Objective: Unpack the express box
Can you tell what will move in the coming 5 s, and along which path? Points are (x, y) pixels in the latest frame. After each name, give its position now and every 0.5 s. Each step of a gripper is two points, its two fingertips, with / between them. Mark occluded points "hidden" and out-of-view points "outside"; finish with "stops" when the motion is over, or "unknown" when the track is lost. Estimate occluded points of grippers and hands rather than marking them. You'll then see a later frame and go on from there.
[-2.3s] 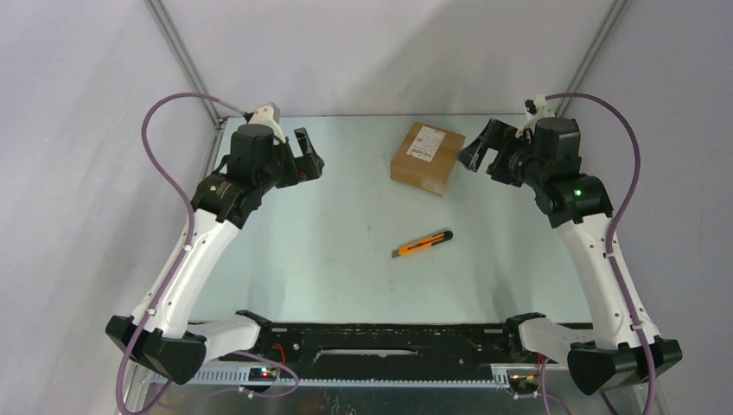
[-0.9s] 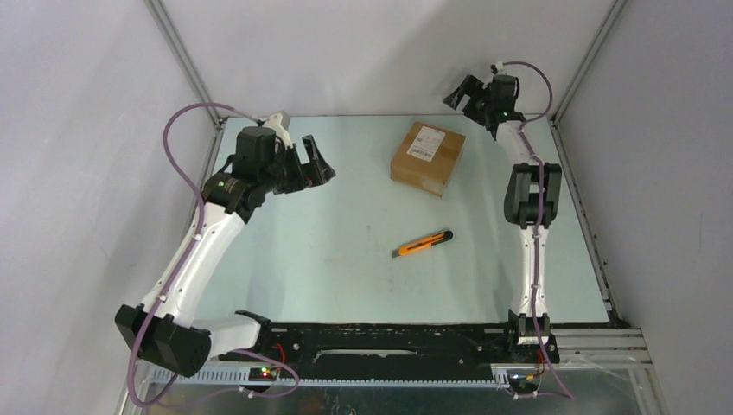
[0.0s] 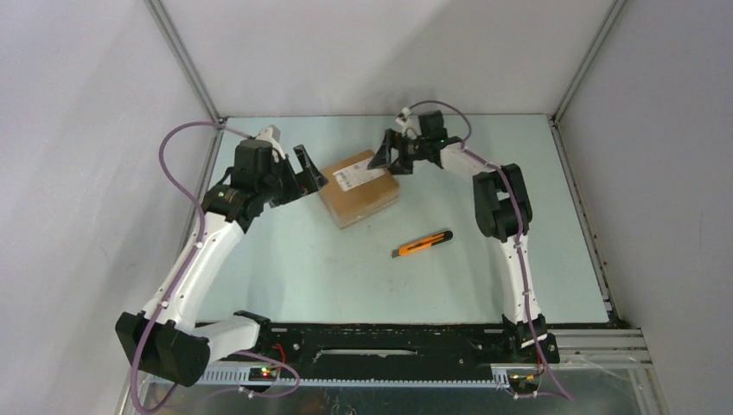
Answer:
brown cardboard box with label: (359, 188) (340, 197) (337, 200) (339, 202) (344, 205) (353, 210) (352, 210) (348, 207) (344, 205) (345, 203) (348, 201)
robot's left gripper: (296, 191)/(325, 180) (281, 212)/(310, 198) (276, 207)/(301, 189) (285, 174)/(304, 161) (301, 219)/(315, 209) (295, 204)/(315, 191) (313, 215)/(325, 206) (313, 212)/(319, 206) (310, 210)/(315, 205) (314, 213)/(318, 209) (319, 223)/(322, 220)
robot's right gripper: (370, 166)/(386, 171) (385, 177)/(409, 181) (411, 214)/(440, 220) (385, 216)/(412, 221) (373, 219)/(399, 224) (374, 214)/(399, 221) (371, 212)/(395, 222) (365, 209)/(386, 220) (357, 203)/(375, 215) (353, 197)/(375, 203) (358, 199)/(386, 202)

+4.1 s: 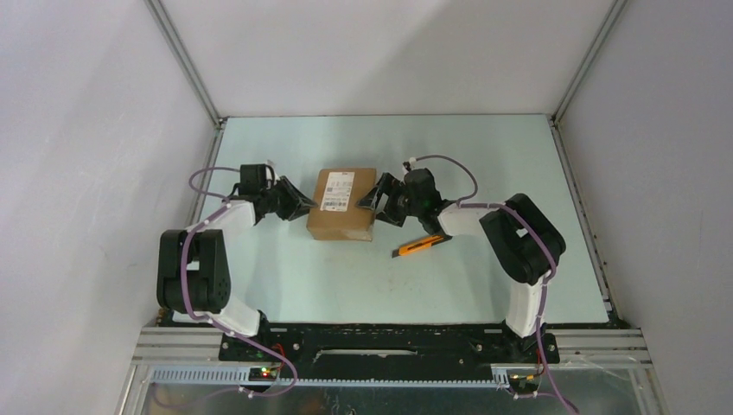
brown cardboard box with label: (342, 204) (346, 202) (349, 200) (344, 200) (334, 201) (324, 203) stops
robot's left gripper: (311, 210)/(315, 206) (317, 215)/(320, 211) (320, 232)/(322, 228) (314, 241)/(319, 235) (291, 233)/(297, 226) (296, 233)/(303, 225) (280, 233)/(296, 218) (283, 194)/(311, 188) (337, 215)/(365, 220) (341, 219)/(369, 224) (346, 218)/(372, 217)
robot's right gripper: (357, 203)/(375, 214) (353, 194)/(377, 199) (356, 197)/(385, 199) (339, 192)/(371, 190) (321, 205)/(352, 196) (310, 202)/(342, 192) (356, 203)/(389, 196) (426, 224)/(456, 229) (422, 219)/(450, 223) (404, 260)/(433, 260) (414, 264)/(433, 263)

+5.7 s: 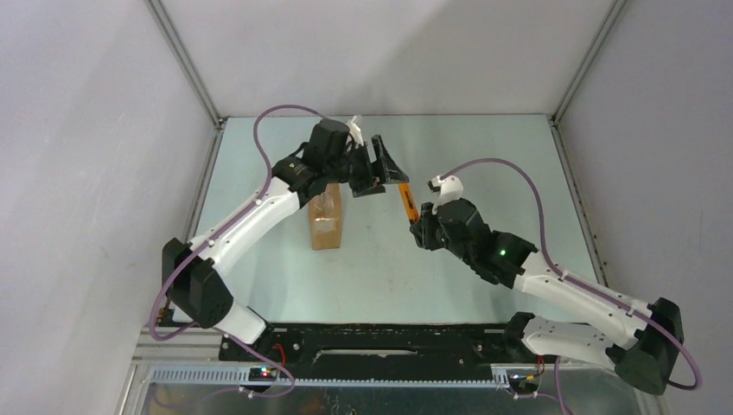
brown cardboard box with label: (325, 202) (325, 202) (325, 202) (325, 202) (325, 202) (325, 202) (325, 202) (325, 202) (325, 202) (330, 207) (344, 221)
orange utility knife: (411, 211) (406, 210) (403, 201) (402, 183) (401, 169) (398, 170) (406, 172) (411, 177) (397, 187) (381, 193) (368, 196)
robot's left gripper: (386, 188)/(407, 179) (392, 188)/(405, 182) (397, 182)/(398, 181) (388, 147)/(388, 147) (386, 149)/(386, 149) (382, 148)/(382, 147) (345, 175)/(356, 154) (276, 151)/(298, 128) (296, 151)/(310, 138) (310, 187)/(319, 176) (311, 207)/(316, 198)
robot's right gripper: (415, 227)/(421, 225) (410, 221)/(416, 218) (402, 213)/(433, 199) (403, 190)/(422, 189) (394, 173)/(404, 175) (396, 169)/(400, 170) (416, 174)/(420, 175) (406, 181)/(411, 181) (390, 183)/(395, 182) (369, 187)/(374, 185) (358, 191)/(363, 189)

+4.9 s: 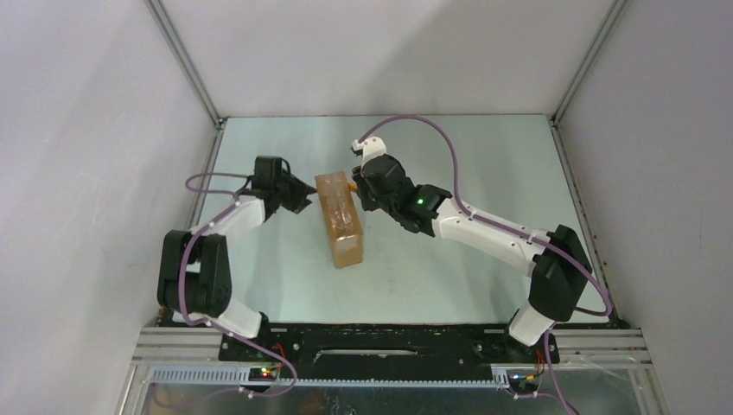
brown cardboard box with label: (340, 219) (377, 241) (378, 240) (378, 240) (378, 240) (378, 240) (378, 240) (377, 241) stops
orange utility knife: (369, 195) (362, 201) (361, 200) (372, 194) (395, 183) (409, 196) (404, 205) (397, 210) (392, 213) (385, 215) (379, 221)
robot's left gripper: (311, 200)/(316, 191) (321, 228)/(326, 219) (297, 219)/(316, 195) (291, 204)/(307, 177) (321, 184)/(346, 160) (328, 197)/(357, 179) (336, 207)/(366, 192) (339, 212)/(369, 197) (338, 225)/(365, 212) stops
robot's right gripper: (359, 191)/(364, 188) (352, 195)/(357, 193) (353, 196)/(357, 193) (355, 190)/(360, 188) (388, 175)/(394, 173) (406, 194)/(411, 192) (407, 198)/(413, 196) (390, 206)/(395, 203) (385, 211)/(390, 208) (384, 213)/(389, 209) (371, 223)/(375, 219)

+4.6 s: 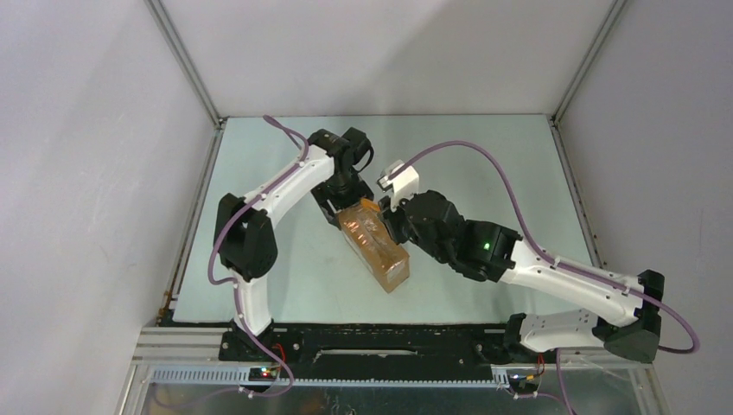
brown cardboard box with label: (373, 244) (373, 245) (373, 245) (373, 245) (369, 244) (361, 239) (352, 234) (344, 232) (339, 232) stops
orange utility knife: (383, 214) (378, 223) (374, 231) (372, 231) (368, 229) (365, 230) (364, 234) (365, 241) (367, 247) (373, 250) (387, 237)
robot's left gripper: (340, 227)/(365, 213) (342, 227)/(366, 213) (342, 227)/(366, 213) (342, 227)/(366, 213) (337, 225)/(361, 212) (328, 217)/(352, 204) (321, 211)/(345, 198) (313, 213)/(337, 197) (309, 214)/(332, 197) (307, 215)/(330, 196) (305, 200)/(333, 178)
robot's right gripper: (380, 212)/(385, 209) (371, 224)/(376, 220) (372, 226)/(377, 222) (373, 228)/(378, 224) (375, 232)/(380, 228) (373, 234)/(378, 230) (377, 243)/(381, 238) (380, 254)/(384, 249) (385, 265)/(389, 261) (396, 275)/(400, 270) (391, 251)/(395, 247)

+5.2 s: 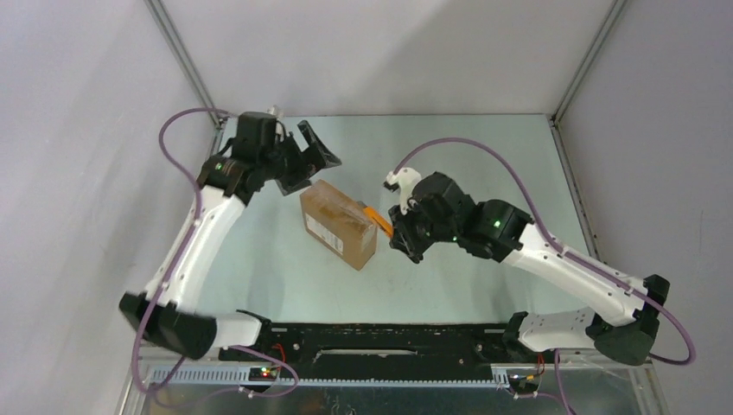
orange utility knife: (387, 228) (387, 213) (386, 212) (390, 195) (382, 180) (378, 172) (381, 165) (371, 173) (355, 187) (344, 195) (342, 193)
robot's left gripper: (312, 181)/(339, 162) (356, 174)/(361, 173) (371, 181)/(371, 182) (374, 174)/(374, 174) (360, 163)/(360, 163) (358, 164)/(357, 164) (346, 178)/(348, 153) (283, 197)/(301, 169) (278, 199)/(302, 173) (292, 199)/(316, 174) (296, 200)/(320, 176)
robot's right gripper: (392, 243)/(396, 239) (388, 223)/(391, 221) (383, 222)/(385, 220) (385, 201)/(400, 198) (383, 166)/(403, 169) (381, 153)/(394, 156) (389, 144)/(392, 145) (366, 147)/(371, 145) (333, 172)/(337, 168) (325, 177)/(328, 173) (320, 178)/(324, 173)

